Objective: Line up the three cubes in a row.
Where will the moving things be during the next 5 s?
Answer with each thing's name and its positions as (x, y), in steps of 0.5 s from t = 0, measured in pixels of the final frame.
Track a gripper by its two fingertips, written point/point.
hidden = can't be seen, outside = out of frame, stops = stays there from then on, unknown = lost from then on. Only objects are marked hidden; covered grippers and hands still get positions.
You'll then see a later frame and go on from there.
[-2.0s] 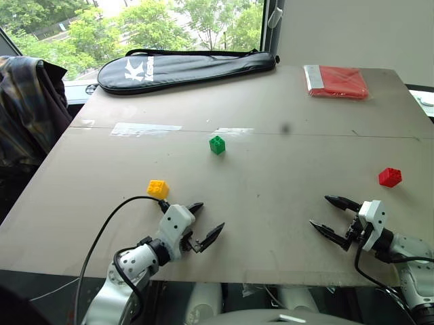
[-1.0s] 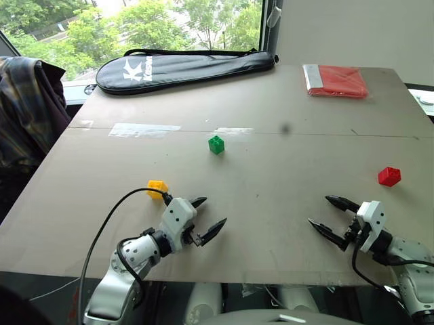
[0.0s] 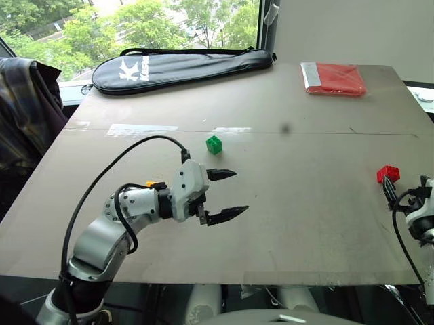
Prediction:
red cube: (388, 175) (388, 173) (346, 176) (307, 187) (301, 187) (301, 187) (304, 188) stops
green cube: (214, 145) (212, 144) (212, 144) (212, 144) (212, 144) (212, 144) (215, 143) (216, 143) hidden (217, 144) (226, 152)
left gripper: (237, 173)/(249, 206) (244, 173)/(256, 207) (243, 177)/(255, 210) (230, 186)/(240, 220) (219, 187)/(230, 220) (214, 181)/(229, 207) (205, 167)/(227, 179) (202, 150)/(231, 152) (204, 141)/(232, 142) (208, 138)/(231, 143) (221, 147)/(238, 154)
right gripper: (422, 176)/(384, 175) (401, 174)/(380, 174) (349, 175)/(338, 182) (308, 184)/(304, 197) (300, 180)/(299, 200) (306, 171)/(303, 199) (325, 159)/(313, 185) (340, 149)/(321, 173) (342, 148)/(322, 171) (342, 148)/(321, 170) (341, 152)/(320, 174)

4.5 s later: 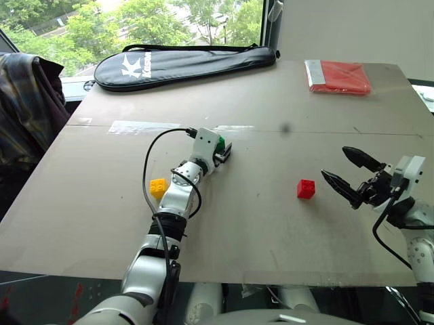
green cube: (217, 144) (226, 152) (234, 160) (247, 173) (260, 181) (267, 185) stops
left gripper: (208, 138)/(231, 143) (221, 147)/(238, 154) (234, 157)/(245, 166) (250, 169)/(255, 181) (262, 176)/(266, 189) (269, 179)/(273, 196) (268, 173)/(270, 197) (240, 155)/(249, 182) (175, 155)/(199, 175) (156, 175)/(185, 183) (155, 183)/(185, 184)
right gripper: (342, 148)/(321, 170) (341, 152)/(320, 174) (339, 156)/(319, 178) (336, 160)/(317, 181) (337, 178)/(320, 203) (337, 188)/(322, 215) (337, 185)/(321, 212) (333, 181)/(320, 210) (323, 180)/(318, 213) (320, 182)/(316, 217) (319, 182)/(315, 218)

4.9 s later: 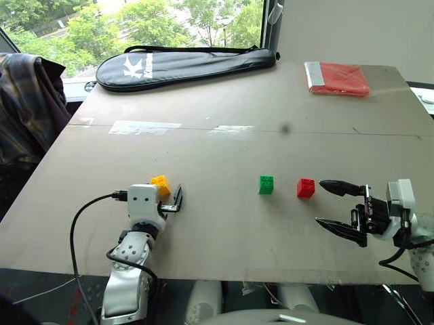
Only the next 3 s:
yellow cube: (161, 186) (184, 184) (208, 183) (234, 183) (241, 181) stops
left gripper: (149, 183)/(180, 183) (180, 181)/(202, 186) (212, 179)/(224, 188) (245, 178)/(247, 192) (253, 178)/(252, 193) (248, 173)/(247, 197) (235, 163)/(235, 192)
right gripper: (319, 182)/(315, 218) (320, 181)/(314, 217) (321, 180)/(314, 215) (323, 180)/(314, 215) (329, 189)/(320, 225) stops

